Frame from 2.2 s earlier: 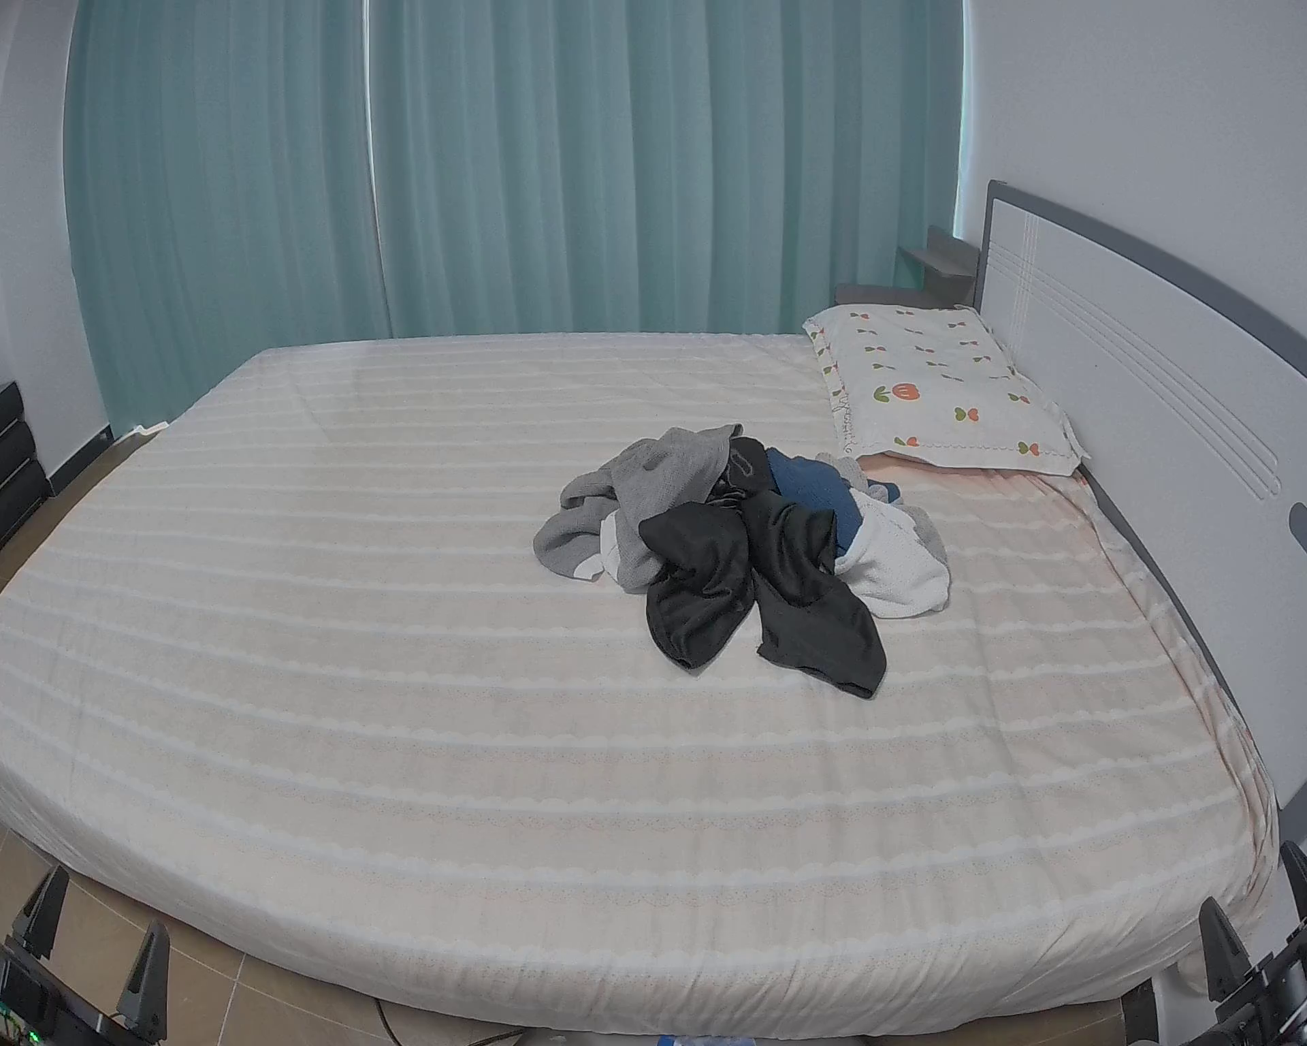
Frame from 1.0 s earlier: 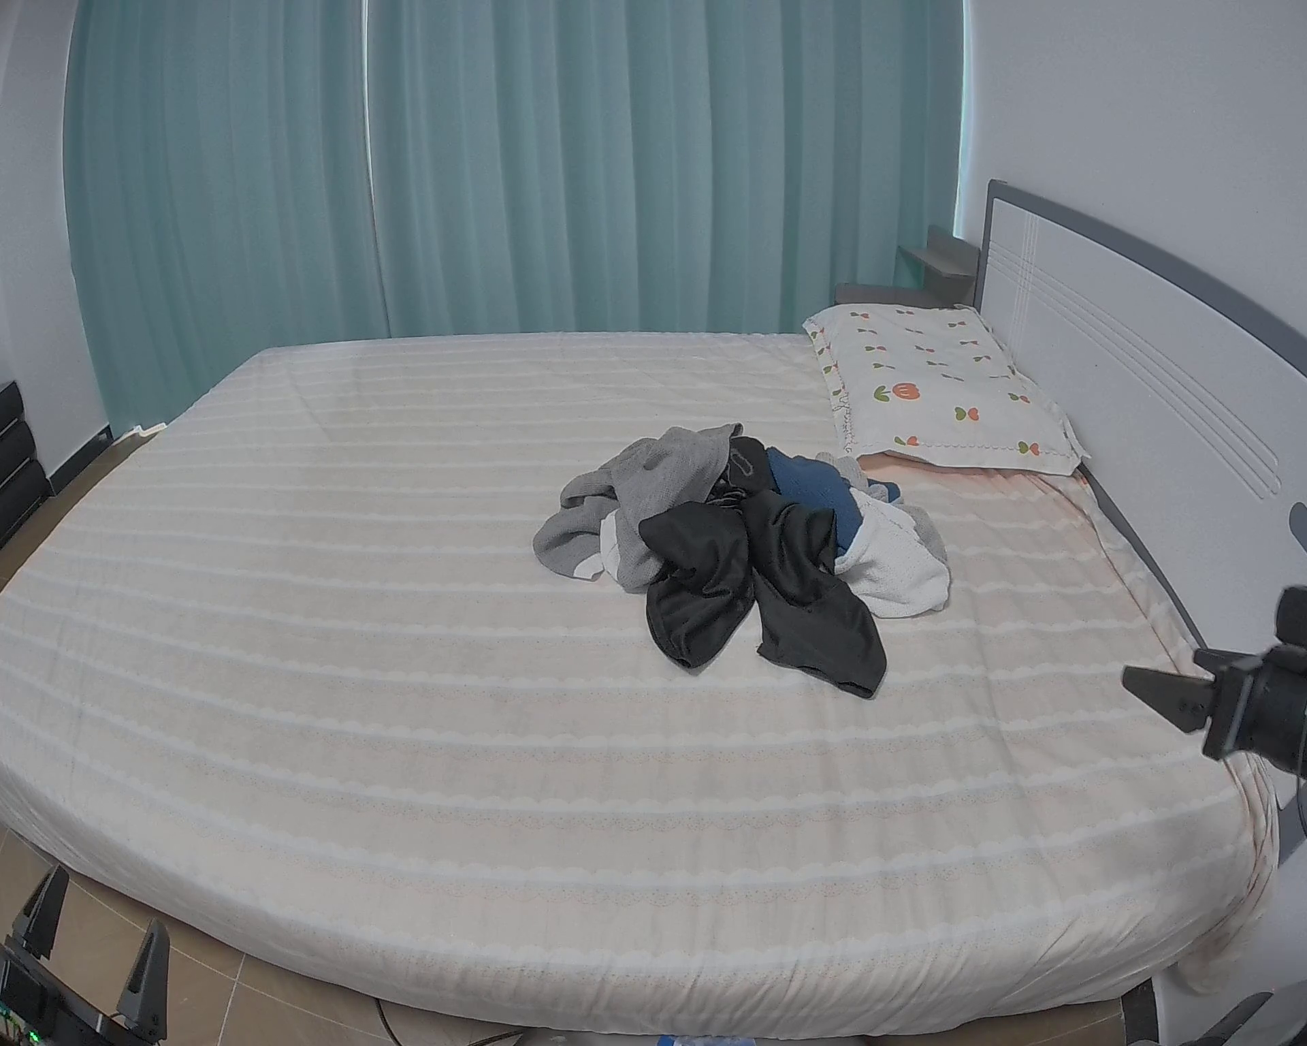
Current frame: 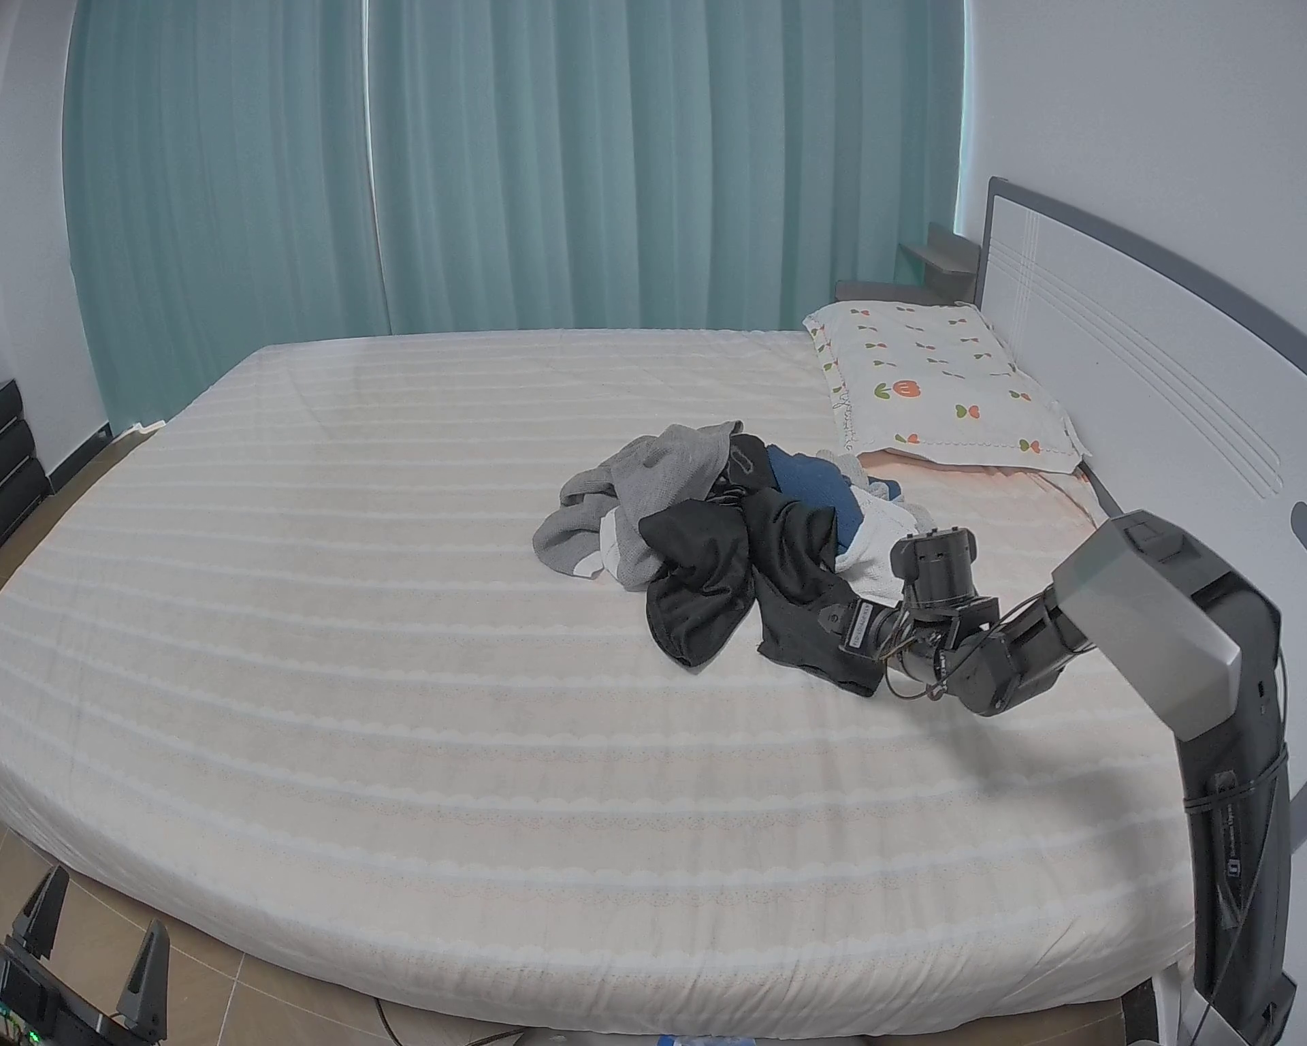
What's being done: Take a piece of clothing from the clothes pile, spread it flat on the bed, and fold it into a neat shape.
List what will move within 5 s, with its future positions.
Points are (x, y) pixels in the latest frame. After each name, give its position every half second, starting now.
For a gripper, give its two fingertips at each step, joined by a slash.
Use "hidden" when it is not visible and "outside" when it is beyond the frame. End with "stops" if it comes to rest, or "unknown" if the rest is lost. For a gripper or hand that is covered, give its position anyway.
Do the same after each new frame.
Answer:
black T-shirt: (760, 582) (760, 582) (758, 584) (756, 588) (766, 597) (831, 619) (875, 613) (876, 611) (877, 608) (880, 604) (884, 599)
robot's left gripper: (66, 871)/(159, 924) (66, 871)/(159, 924) (66, 871)/(159, 924) (66, 871)/(159, 924) (66, 871)/(160, 924) (57, 858)/(151, 919) (66, 734)/(151, 815) (319, 764)/(414, 844) (503, 774)/(603, 817) (599, 733)/(694, 761) (634, 724)/(724, 746)
robot's right gripper: (826, 609)/(900, 634) (805, 629)/(876, 653) (831, 637)/(836, 639) (839, 641)/(845, 643) (874, 628)/(879, 631) (960, 429)/(963, 434) (978, 376)/(981, 381) (976, 376)/(978, 381) (978, 364)/(981, 369) (980, 343)/(983, 348) (981, 303)/(983, 309)

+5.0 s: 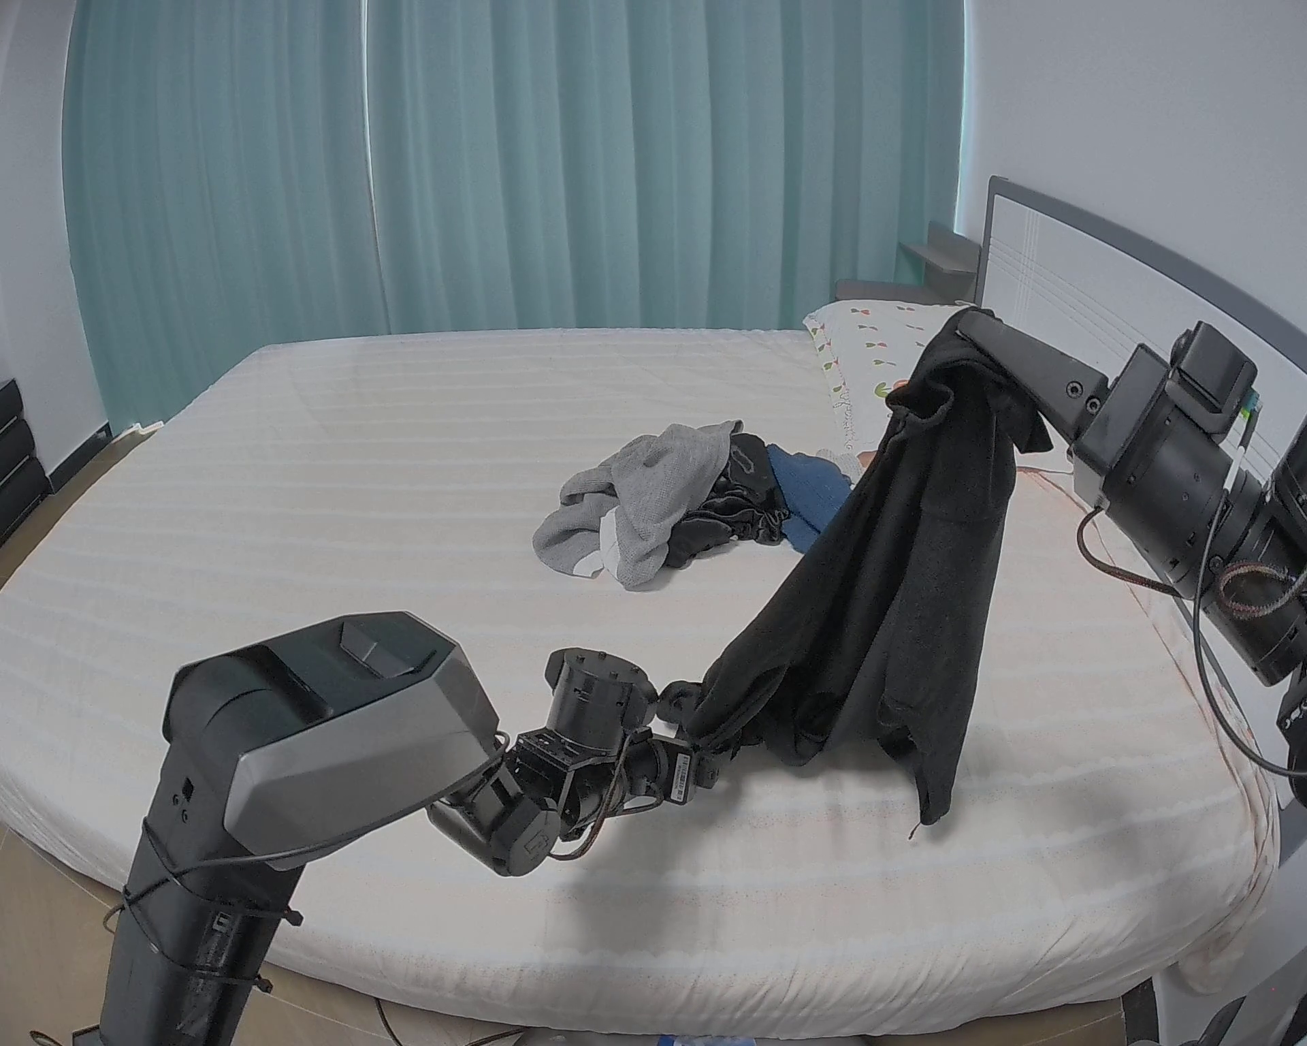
black T-shirt: (884, 599) (876, 617) (835, 657) (793, 697) (752, 738) (753, 734) (755, 731) (763, 728) (775, 726) (788, 724) (791, 726)
robot's left gripper: (634, 724)/(724, 746) (650, 757)/(656, 757) (567, 604)/(574, 603) (484, 544)/(489, 540) (530, 648)/(536, 645) (534, 695)/(540, 692) (528, 710)/(534, 707) (529, 693)/(534, 689) (510, 670)/(514, 666) (481, 653)/(486, 650) (453, 651)/(458, 647)
robot's right gripper: (981, 303)/(983, 309) (965, 341)/(968, 346) (960, 346)/(963, 351) (982, 441)/(985, 445) (901, 585)/(905, 588) (885, 608)/(889, 610) (888, 607)/(893, 610) (896, 601)/(900, 604) (913, 583)/(918, 585) (926, 558)/(930, 560) (932, 550)/(937, 553)

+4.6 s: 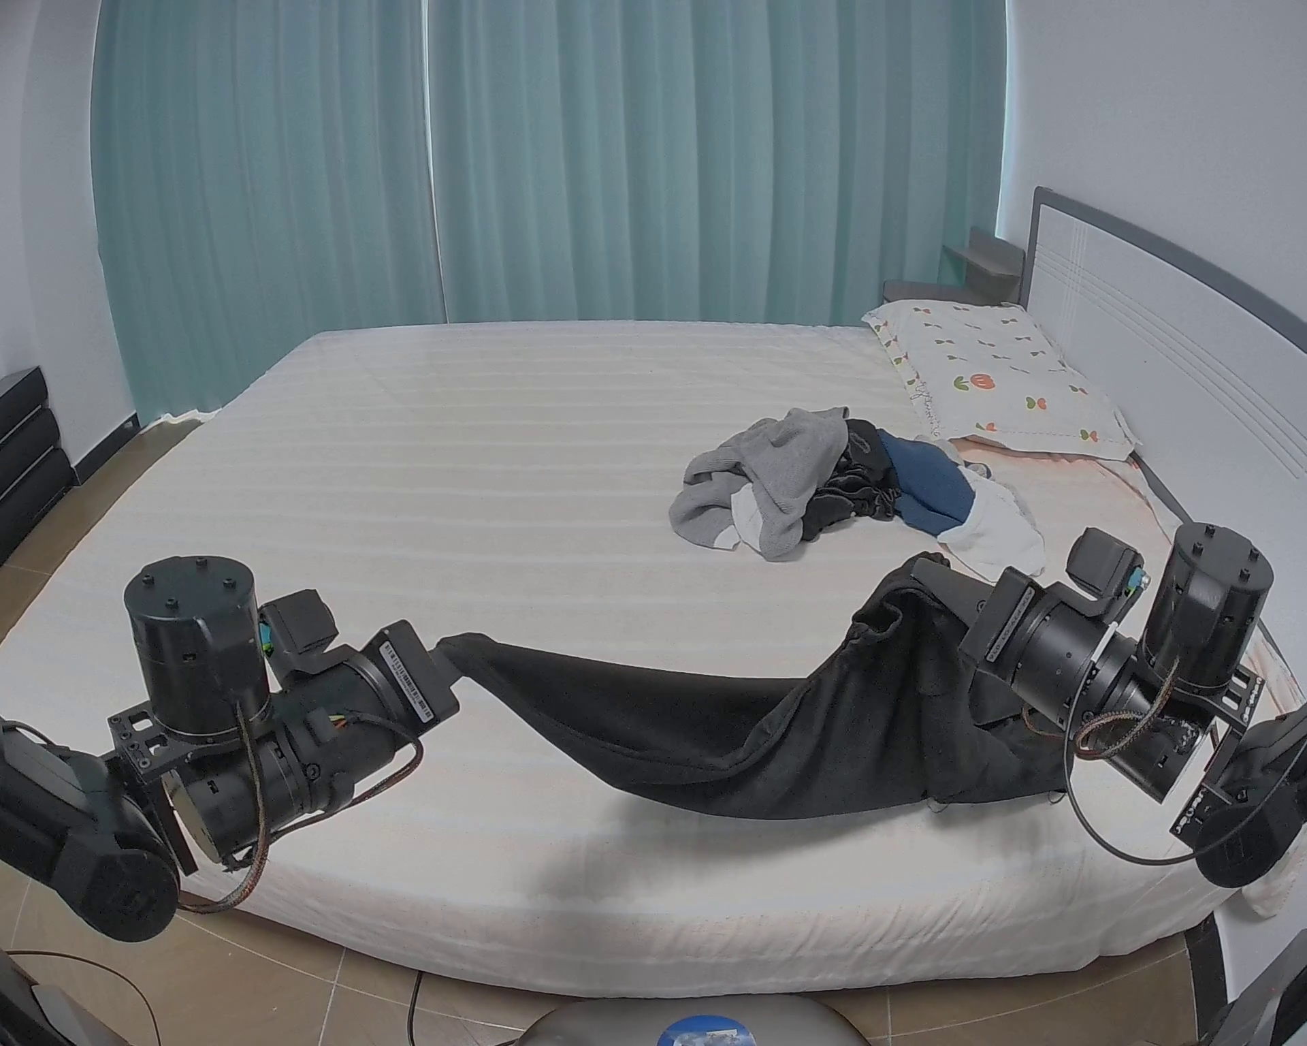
black T-shirt: (790, 723) (792, 726) (793, 729) (795, 731) (796, 733) (784, 710) (771, 687) (759, 611) (760, 566) (775, 621) (779, 681)
robot's left gripper: (473, 654)/(477, 650) (450, 646)/(455, 642) (445, 636)/(449, 633) (445, 637)/(450, 633) (445, 643)/(450, 639) (446, 662)/(451, 658) (410, 644)/(415, 640) (320, 383)/(324, 376) (404, 353)/(409, 347) (448, 419)/(454, 414) (500, 498)/(505, 494)
robot's right gripper: (928, 554)/(933, 557) (932, 551)/(936, 554) (936, 542)/(940, 545) (937, 542)/(942, 545) (935, 557)/(939, 560) (993, 595)/(997, 598) (1031, 535)/(1034, 539) (1174, 195)/(1176, 203) (1070, 183)/(1074, 189) (1013, 232)/(1018, 238) (949, 336)/(954, 341)

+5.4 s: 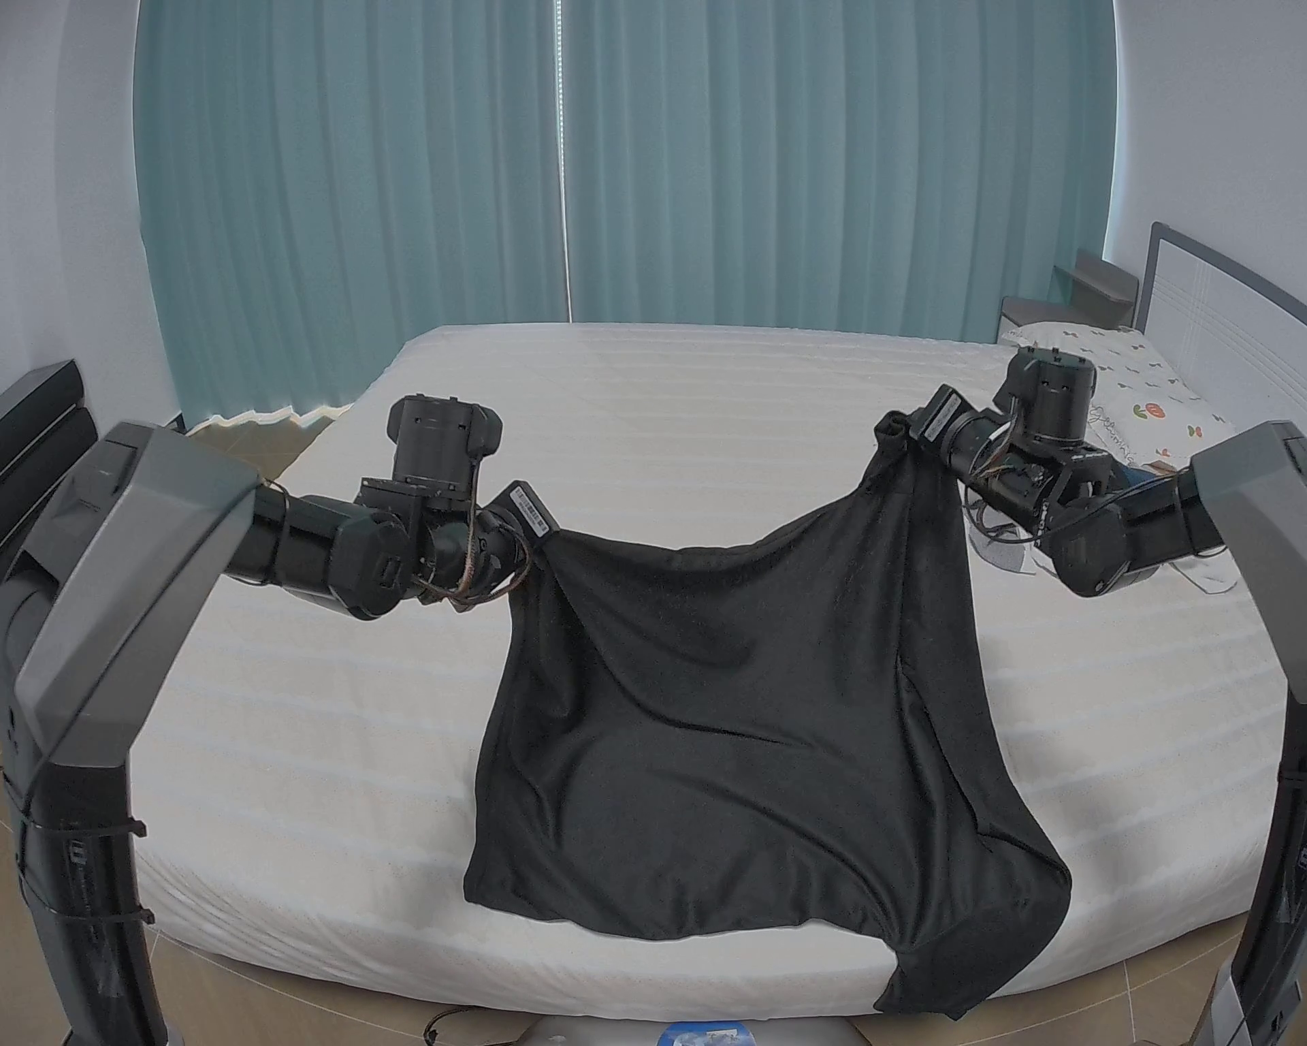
black T-shirt: (774, 735) (767, 763) (764, 774) (764, 778) (766, 794) (768, 803) (771, 803) (774, 803) (781, 802) stops
robot's left gripper: (531, 555)/(536, 551) (479, 646)/(545, 589) (442, 690)/(508, 629) (427, 729)/(489, 661) (438, 743)/(497, 673) (440, 750)/(499, 681) (440, 753)/(500, 685) (441, 755)/(500, 688) (440, 758)/(498, 690) (438, 765)/(497, 698) (437, 777)/(495, 711)
robot's right gripper: (919, 419)/(926, 424) (896, 500)/(956, 547) (940, 487)/(989, 547) (929, 563)/(984, 620) (875, 634)/(941, 676) (871, 660)/(923, 687) (910, 667)/(914, 669) (989, 613)/(992, 615) (1030, 580)/(1042, 591) (1006, 585)/(1054, 632) (1011, 666)/(1055, 716)

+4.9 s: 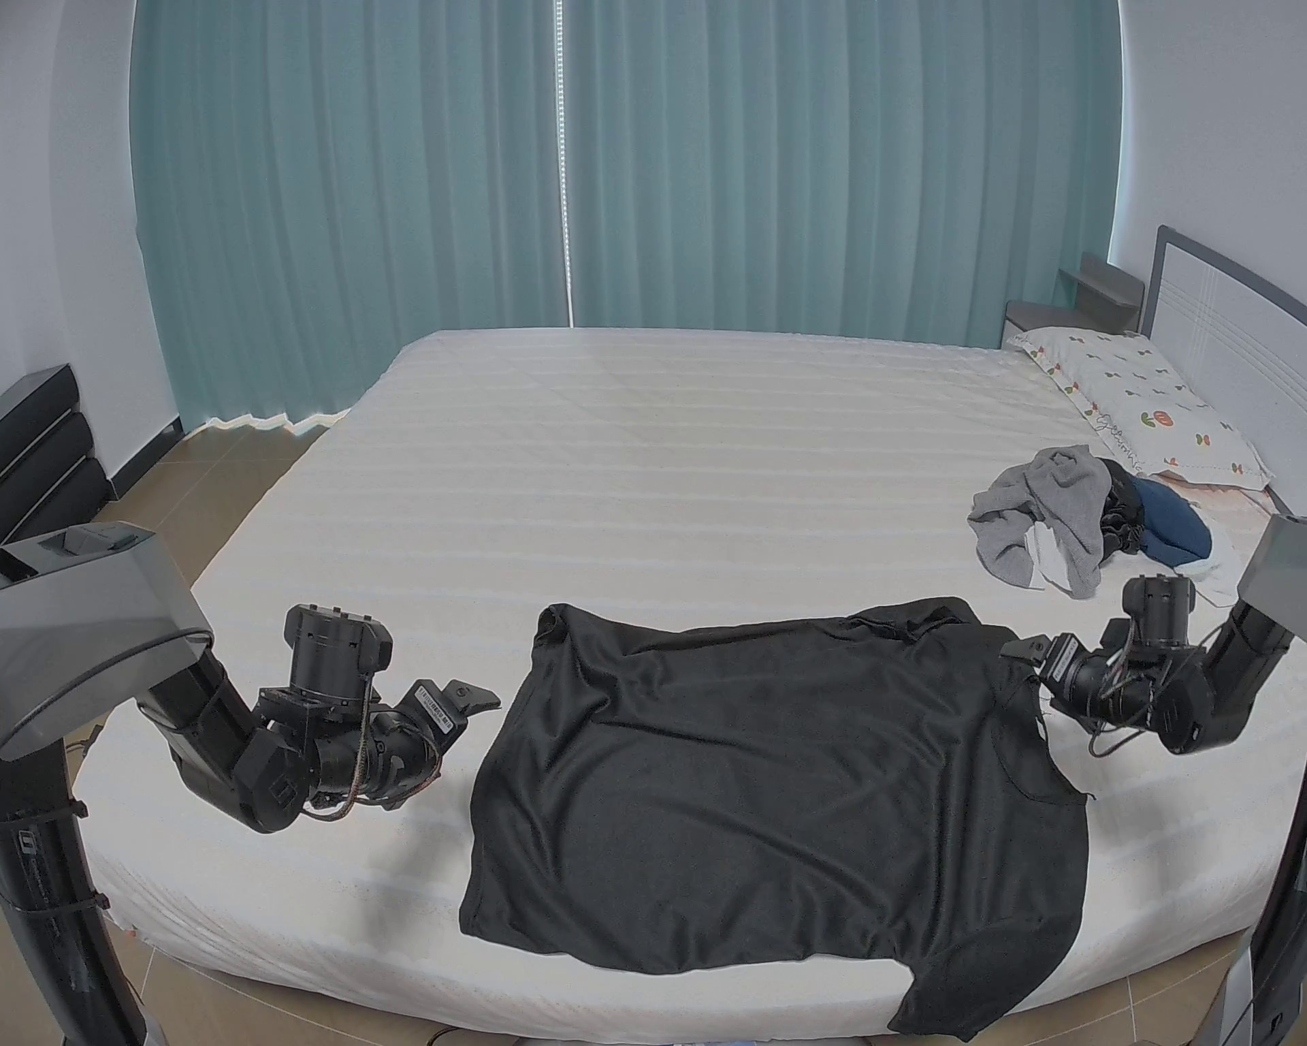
black T-shirt: (786, 801) (782, 764) (783, 759) (767, 757) (731, 761) (716, 753) (717, 732) (717, 730) (714, 729) (709, 732) (705, 735)
robot's left gripper: (437, 772)/(495, 706) (440, 797)/(500, 732) (453, 805)/(514, 740) (462, 804)/(524, 738) (453, 800)/(516, 732) (436, 834)/(500, 770) (403, 848)/(472, 793) (384, 825)/(444, 766) (402, 825)/(406, 822) (369, 860)/(374, 858) (361, 856)/(365, 854)
robot's right gripper: (1008, 653)/(1055, 703) (1008, 703)/(1048, 753) (1008, 702)/(1046, 753) (1003, 704)/(1043, 754) (993, 703)/(1036, 751) (982, 740)/(1029, 783) (980, 763)/(1029, 804) (977, 769)/(1027, 810) (978, 770)/(1028, 810) (962, 791)/(1018, 821) (957, 806)/(987, 819)

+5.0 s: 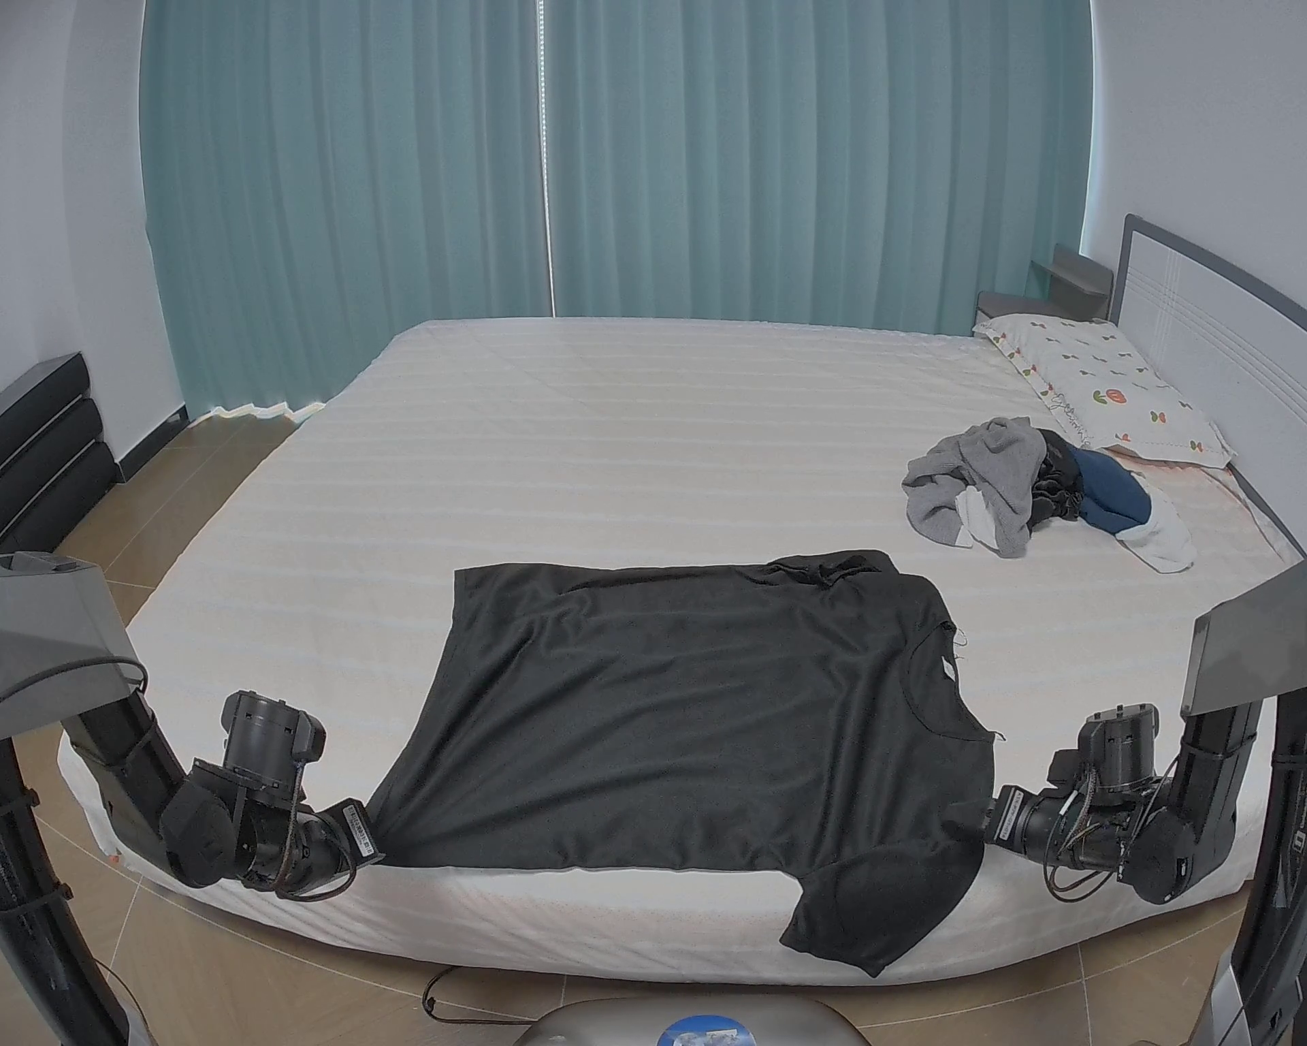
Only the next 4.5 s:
black T-shirt: (705, 735) (707, 736) (710, 739) (711, 741) (711, 758) (713, 803) (713, 811) (725, 813) (737, 814) (741, 815)
robot's left gripper: (361, 856)/(365, 854) (361, 871)/(366, 869) (359, 875)/(374, 869) (330, 852)/(407, 810) (330, 832)/(403, 784) (327, 826)/(400, 777) (329, 823)/(399, 770) (332, 793)/(401, 738) (388, 676)/(451, 617) (444, 662)/(501, 610)
robot's right gripper: (957, 806)/(987, 819) (1021, 801)/(1024, 802) (1021, 798)/(1032, 802) (1004, 748)/(1058, 781) (1004, 729)/(1057, 764) (1000, 728)/(1051, 766) (997, 729)/(1049, 767) (996, 728)/(1046, 768) (991, 728)/(1041, 769) (982, 731)/(1031, 774)

